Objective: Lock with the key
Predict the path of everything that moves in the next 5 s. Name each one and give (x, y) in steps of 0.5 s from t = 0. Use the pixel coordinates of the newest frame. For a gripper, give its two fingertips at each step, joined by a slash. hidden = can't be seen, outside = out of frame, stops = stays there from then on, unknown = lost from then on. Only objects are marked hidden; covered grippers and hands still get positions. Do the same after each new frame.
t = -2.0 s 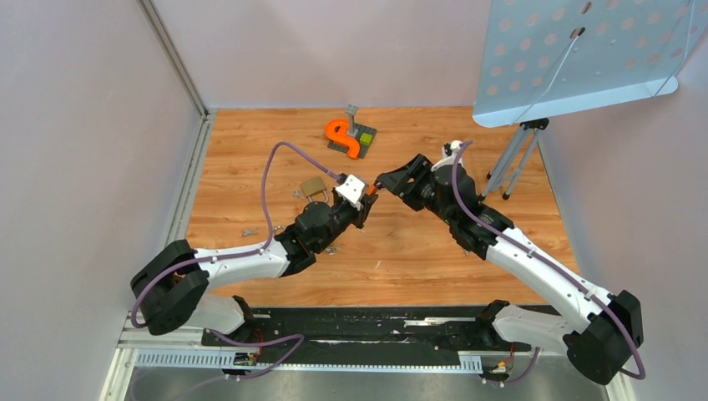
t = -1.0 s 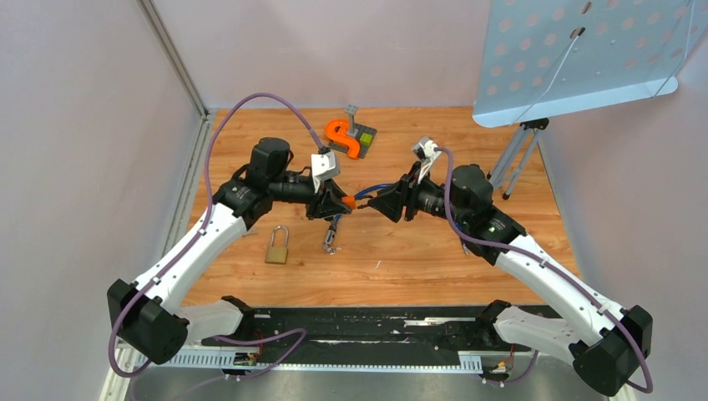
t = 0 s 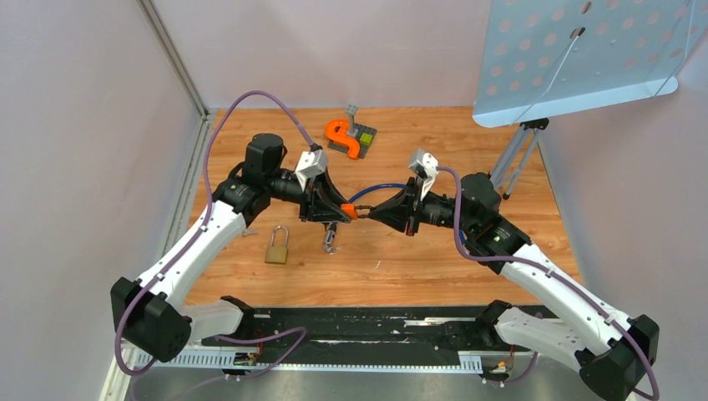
orange padlock: (353, 210) (349, 216) (342, 213) (343, 206) (343, 200) (343, 194) (345, 197) (349, 197) (359, 191) (366, 191) (401, 176)
black-headed keys: (329, 225) (324, 228) (321, 225) (322, 222) (323, 219) (324, 217) (325, 220) (327, 218) (342, 206) stops
robot's left gripper: (352, 212)/(350, 218) (350, 218)/(348, 225) (346, 216)/(345, 222) (346, 209)/(346, 215) (350, 193)/(351, 199) (350, 195)/(350, 199) (350, 199)/(349, 205) (350, 201)/(348, 207) (351, 192)/(352, 209) (357, 202)/(357, 202) (354, 206)/(354, 206)
robot's right gripper: (369, 213)/(370, 212) (359, 220)/(360, 219) (349, 217)/(350, 215) (350, 209)/(352, 205) (362, 204)/(381, 186) (353, 197)/(360, 186) (349, 190)/(350, 183) (347, 190)/(348, 188) (364, 179)/(365, 178) (370, 179)/(371, 178) (408, 168)/(409, 167)

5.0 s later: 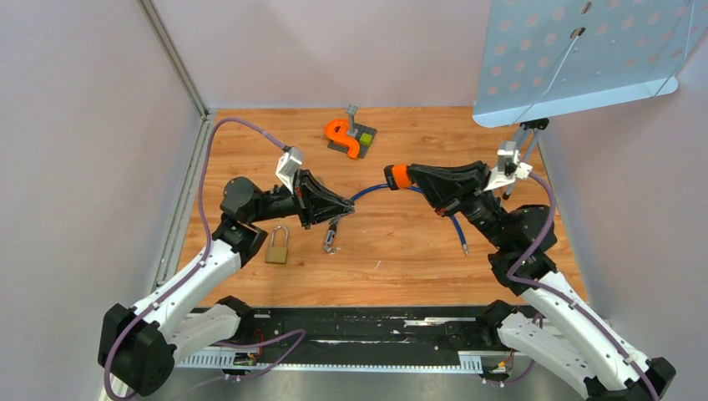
orange padlock: (402, 176) (387, 180) (387, 204) (402, 241) (412, 260) stops
black-headed keys: (347, 207) (344, 188) (362, 204) (383, 247) (386, 266) stops
robot's left gripper: (354, 206)/(354, 206) (351, 178)/(351, 178) (369, 196)/(369, 196) (391, 247)/(391, 247) (387, 256)/(396, 257) (361, 229)/(382, 231) (279, 218)/(307, 213) (254, 224)/(283, 217) (270, 227)/(300, 223) (288, 231)/(317, 228) (323, 222)/(346, 222)
robot's right gripper: (407, 169)/(408, 167) (377, 164)/(378, 164) (393, 185)/(394, 186) (405, 234)/(406, 234) (413, 250)/(417, 253) (413, 222)/(434, 236) (349, 193)/(374, 202) (339, 201)/(355, 207) (347, 205)/(350, 206) (350, 206)/(352, 206) (343, 186)/(345, 187)

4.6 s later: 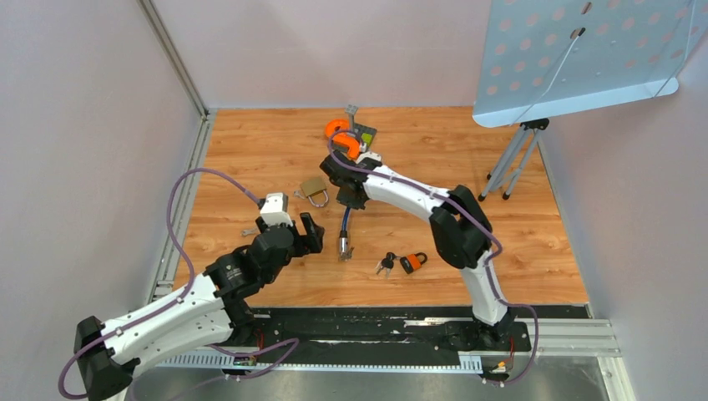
blue cable lock: (398, 213) (396, 207) (395, 203) (393, 203) (390, 203) (385, 205) (375, 206) (370, 205) (363, 184) (360, 170) (363, 166)
small silver keys: (348, 255) (346, 255) (344, 260) (341, 260) (333, 259) (321, 259) (314, 260) (316, 255) (328, 249) (339, 234) (343, 229)
robot's left gripper: (294, 230)/(322, 228) (328, 220)/(349, 221) (338, 216)/(351, 217) (347, 216)/(347, 216) (342, 218)/(342, 218) (328, 217)/(328, 217) (318, 219)/(318, 219) (322, 217)/(322, 217) (334, 209)/(334, 209) (341, 190)/(341, 190) (347, 192)/(347, 192)
robot's right gripper: (350, 203)/(352, 204) (343, 188)/(345, 189) (343, 192)/(344, 192) (342, 192)/(344, 193) (351, 189)/(372, 196) (399, 198)/(424, 198) (408, 206)/(431, 203) (415, 204)/(417, 203) (403, 187)/(405, 187) (381, 184)/(382, 185) (375, 176)/(376, 178)

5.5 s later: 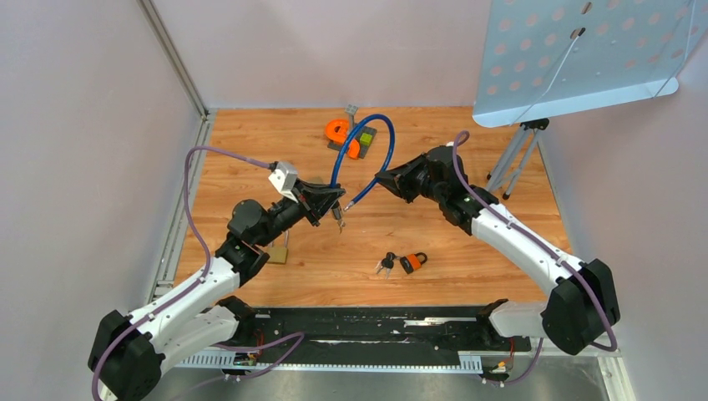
blue cable lock: (363, 164) (361, 166) (360, 162) (355, 159) (346, 164) (345, 169) (347, 170) (345, 174) (337, 185) (344, 198) (342, 194)
small silver keys: (341, 226) (341, 230) (339, 225) (329, 224) (322, 225) (320, 226) (320, 226) (315, 230) (308, 232) (316, 241) (319, 239)
robot's left gripper: (343, 188)/(343, 188) (343, 190)/(343, 190) (341, 183)/(341, 183) (332, 182)/(332, 182) (323, 184)/(323, 184) (319, 183)/(319, 183) (331, 184)/(331, 184) (326, 188)/(326, 188) (324, 189)/(324, 189) (330, 204)/(330, 204) (325, 202)/(325, 202)
robot's right gripper: (377, 176)/(378, 177) (374, 178)/(375, 179) (373, 176)/(374, 177) (370, 173)/(370, 175) (363, 181)/(364, 183) (358, 193)/(358, 194) (358, 194)/(359, 196) (356, 196)/(356, 197) (344, 213)/(345, 216) (328, 217)/(330, 225) (337, 211)/(342, 225)

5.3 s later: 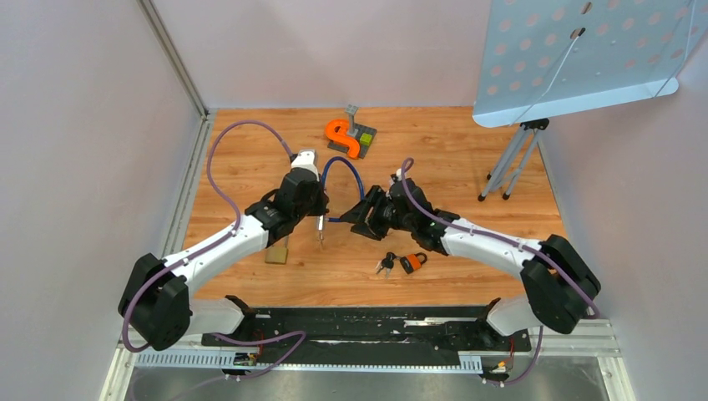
blue cable lock: (341, 192) (339, 188) (335, 182) (334, 159) (334, 139) (341, 136) (348, 135) (351, 137) (347, 138) (338, 136) (332, 134)
small silver keys: (321, 238) (322, 236) (320, 233) (324, 219) (326, 211) (330, 215) (335, 218) (337, 219) (335, 220) (335, 219) (339, 225)
robot's left gripper: (326, 198)/(326, 198) (326, 196)/(326, 196) (320, 191)/(320, 191) (318, 169)/(318, 169) (312, 161)/(312, 161) (313, 160)/(313, 160) (316, 164)/(316, 164) (321, 166)/(321, 166) (318, 164)/(318, 164) (312, 162)/(312, 162) (311, 163)/(311, 163)
robot's right gripper: (340, 219)/(350, 228) (329, 239)/(340, 238) (330, 234)/(341, 231) (342, 219)/(359, 214) (344, 226)/(352, 222) (347, 224)/(346, 214) (344, 225)/(335, 210) (334, 218)/(328, 210) (330, 212)/(328, 209) (327, 208)/(327, 206) (327, 204)/(328, 203)

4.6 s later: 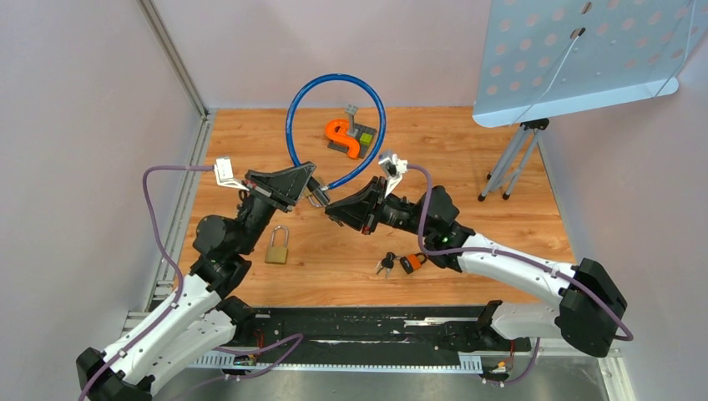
blue cable lock: (335, 135) (330, 134) (325, 132) (331, 137) (371, 168) (397, 188) stops
small silver keys: (335, 218) (340, 228) (345, 237) (358, 231) (393, 211) (410, 210) (409, 215) (397, 203) stops
robot's left gripper: (312, 163)/(312, 163) (310, 164)/(310, 164) (314, 166)/(314, 166) (307, 159)/(307, 159) (353, 186)/(353, 186) (378, 196)/(379, 196) (366, 206)/(382, 199) (340, 198)/(366, 192) (286, 203)/(316, 195) (243, 221)/(275, 213) (208, 235)/(238, 226)
robot's right gripper: (326, 209)/(326, 207) (327, 206)/(328, 205) (341, 229)/(342, 228) (356, 234)/(356, 233) (393, 201)/(395, 201) (408, 206)/(410, 207) (408, 210)/(409, 211) (396, 194)/(397, 195) (393, 191)/(408, 196) (421, 198)/(440, 207) (505, 202)/(527, 218)

